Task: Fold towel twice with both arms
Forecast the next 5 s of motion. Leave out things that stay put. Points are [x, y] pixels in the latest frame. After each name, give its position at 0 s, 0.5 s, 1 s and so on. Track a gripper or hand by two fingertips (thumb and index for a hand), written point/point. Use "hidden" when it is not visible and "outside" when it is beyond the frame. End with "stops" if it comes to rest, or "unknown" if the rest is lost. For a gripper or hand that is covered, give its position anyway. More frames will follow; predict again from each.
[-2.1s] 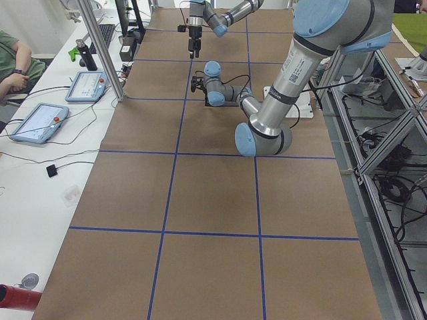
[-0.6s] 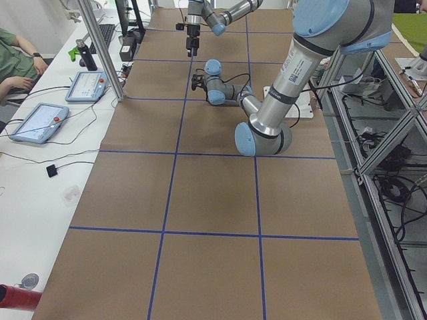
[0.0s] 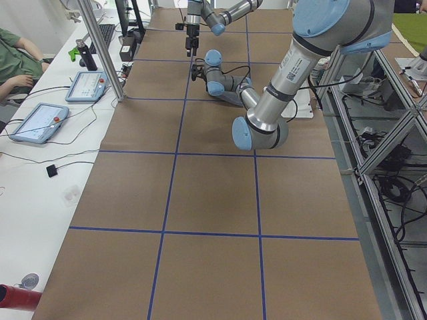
grey and pink towel: [225, 97] [216, 96] [206, 97] [201, 98] [198, 98] stops
green-handled reacher tool: [79, 46] [79, 46] [79, 46] [79, 46] [79, 46] [78, 47] [78, 48] [76, 46] [73, 41] [70, 35] [69, 35]
hand on the right: [45, 70]/[48, 73] [48, 57]/[54, 58] [62, 54]/[68, 52] [64, 56]/[70, 55] [63, 58]/[70, 57] [65, 59]/[72, 55] [66, 60]/[75, 53] [65, 58]/[74, 50] [59, 50]/[66, 45] [53, 42]/[59, 39] [52, 41]/[58, 39]
robot's left gripper: [207, 86]/[207, 86] [196, 84]/[196, 84] [184, 89]/[184, 89] [180, 92]/[180, 92] [177, 94]/[177, 93] [172, 96]/[173, 83] [182, 89]/[180, 75] [198, 92]/[190, 80] [211, 99]/[203, 87] [217, 100]/[210, 89] [219, 103]/[211, 91]

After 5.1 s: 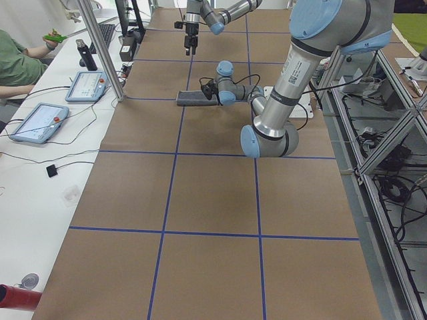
grey and pink towel: [197, 98] [197, 98] [196, 98] [194, 98] [190, 98] [187, 99] [185, 99] stops
green-handled reacher tool: [69, 35] [68, 35] [66, 35] [64, 38] [61, 40] [59, 43] [51, 46] [47, 44] [44, 39] [42, 33] [42, 31]
hand on the right: [52, 41]/[57, 39] [49, 40]/[55, 37] [47, 38]/[53, 35] [44, 40]/[51, 38] [42, 43]/[49, 41] [40, 47]/[48, 45] [30, 49]/[38, 48] [24, 45]/[31, 44] [20, 39]/[27, 38] [16, 33]/[24, 31] [15, 29]/[23, 27]
robot's left gripper: [219, 103]/[211, 92] [218, 103]/[212, 94] [215, 99]/[214, 96] [212, 91]/[212, 90] [200, 91]/[200, 91] [187, 89]/[187, 89] [180, 90]/[180, 90] [177, 91]/[177, 91] [176, 92]/[174, 90] [173, 94]/[163, 83] [171, 104]/[162, 91]

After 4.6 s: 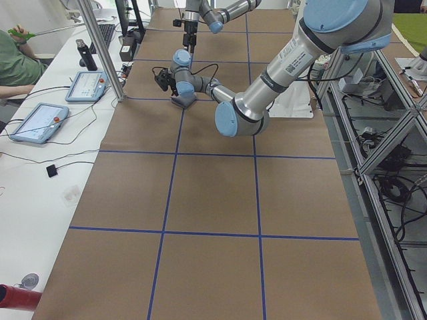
green-handled reacher tool: [42, 33] [42, 30] [42, 29] [39, 30] [39, 31] [38, 33] [38, 35] [37, 37] [37, 38] [38, 40] [39, 42]
hand on the right: [15, 32]/[23, 30] [15, 28]/[23, 27] [13, 26]/[21, 25] [9, 28]/[17, 26] [8, 29]/[16, 28] [8, 32]/[16, 31] [7, 35]/[16, 35] [7, 38]/[16, 37] [8, 40]/[17, 39] [9, 42]/[18, 42] [12, 44]/[20, 44]
robot's left gripper: [172, 94]/[163, 82] [172, 106]/[163, 93] [166, 122]/[158, 107] [163, 126]/[155, 110] stops
robot's right gripper: [186, 54]/[192, 53] [183, 56]/[188, 56] [184, 71]/[187, 70] [185, 86]/[185, 86] [182, 93]/[182, 93] [182, 99]/[182, 99] [182, 101]/[182, 101] [182, 101]/[182, 101] [181, 102]/[181, 102] [179, 102]/[179, 102] [171, 94]/[174, 91]

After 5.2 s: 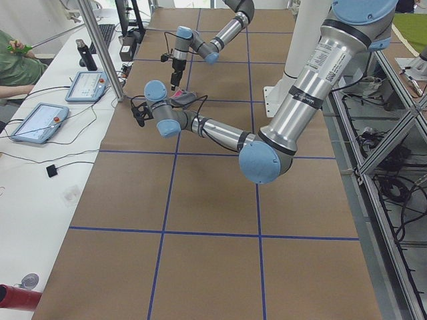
green-handled reacher tool: [40, 43] [47, 45] [53, 48] [61, 51] [65, 51] [63, 48] [64, 48] [66, 49] [68, 51] [69, 52] [70, 53]
hand on the right: [13, 45]/[21, 45] [23, 48]/[31, 48] [33, 52]/[42, 51] [47, 56]/[55, 54] [53, 60]/[60, 57] [48, 54]/[56, 51] [48, 54]/[56, 51] [51, 57]/[59, 53] [53, 59]/[61, 54] [55, 61]/[62, 56] [56, 63]/[64, 57]
robot's right gripper: [173, 90]/[176, 87] [176, 89]/[178, 85] [180, 91]/[181, 88] [181, 92]/[182, 88] [181, 92]/[182, 89] [182, 93]/[182, 90] [182, 93]/[182, 91] [182, 92]/[182, 92] [179, 89]/[179, 89] [177, 88]/[177, 88] [179, 92]/[179, 91]

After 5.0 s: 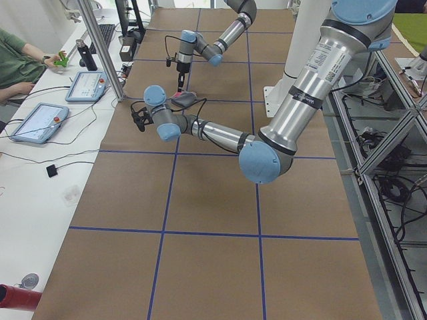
hand on the right: [57, 63]/[64, 57] [52, 62]/[59, 54] [61, 50]/[68, 43] [73, 36]/[79, 31] [77, 29]/[83, 24] [79, 25]/[85, 21] [81, 21]/[86, 18] [82, 23]/[88, 20] stops
robot's left gripper: [163, 133]/[155, 118] [163, 133]/[155, 118] [163, 133]/[155, 118] [163, 133]/[155, 118] [163, 133]/[155, 118] [163, 133]/[155, 118] [163, 133]/[155, 118] [163, 133]/[155, 118] [161, 132]/[153, 116] [146, 142]/[142, 124] [128, 166]/[131, 147]
robot's right gripper: [179, 91]/[179, 91] [180, 94]/[179, 91] [181, 95]/[180, 92] [181, 95]/[181, 92] [181, 95]/[181, 93] [179, 92]/[179, 92] [177, 90]/[177, 90] [176, 90]/[176, 89] [172, 82]/[172, 77] [166, 53]/[166, 49] [169, 27]/[169, 22]

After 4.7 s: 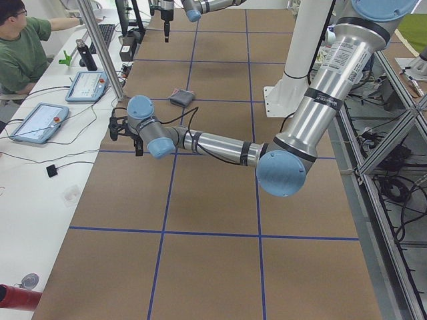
robot's left gripper: [138, 152]/[137, 133] [123, 177]/[128, 157] [131, 213]/[141, 190] [155, 242]/[162, 217] [160, 234]/[167, 211] [175, 228]/[182, 206] [184, 228]/[189, 205] [184, 230]/[188, 206] [182, 233]/[187, 209] stops
robot's right gripper: [167, 42]/[167, 38] [173, 20]/[173, 14] [182, 11]/[183, 5] [198, 6]/[200, 1] [207, 6]/outside [210, 4]/outside [213, 3]/outside stops

